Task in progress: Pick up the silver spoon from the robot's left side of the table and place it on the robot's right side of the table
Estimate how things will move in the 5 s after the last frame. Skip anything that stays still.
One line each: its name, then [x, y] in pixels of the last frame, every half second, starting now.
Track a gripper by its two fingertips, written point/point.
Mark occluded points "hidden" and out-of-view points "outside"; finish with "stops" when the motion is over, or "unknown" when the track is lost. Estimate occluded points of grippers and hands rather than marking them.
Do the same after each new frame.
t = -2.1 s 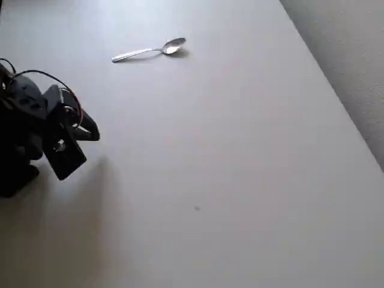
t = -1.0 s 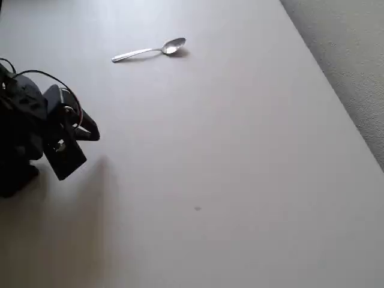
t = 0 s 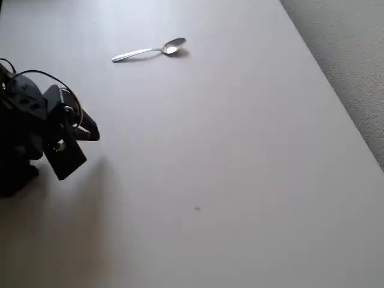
silver spoon: [151, 50] [151, 50] [151, 50] [151, 50] [151, 50] [151, 48] [151, 48] [151, 48] [156, 60] [178, 92] [203, 127]
black gripper: [98, 139]/[99, 136] [98, 139]/[99, 136] [100, 136]/[102, 131] [109, 115]/[115, 101] [116, 79]/[120, 57] [140, 69]/[142, 49] [142, 58]/[143, 39] [148, 62]/[148, 46] [158, 67]/[159, 60] [181, 96]/[182, 90] [206, 131]/[208, 124]

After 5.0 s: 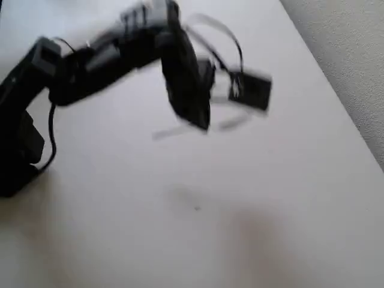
silver spoon: [203, 127] [194, 194] [190, 209] [191, 210] [192, 210] [194, 209] [195, 207] [197, 204] stops
black gripper: [206, 131]/[208, 124] [197, 197]/[199, 192] [195, 214]/[197, 208] [193, 215]/[196, 205] [191, 216]/[195, 202] [168, 189]/[172, 176] [132, 143]/[135, 134] [96, 98]/[98, 93] [91, 105]/[93, 102] [98, 130]/[100, 126] [98, 133]/[102, 129]

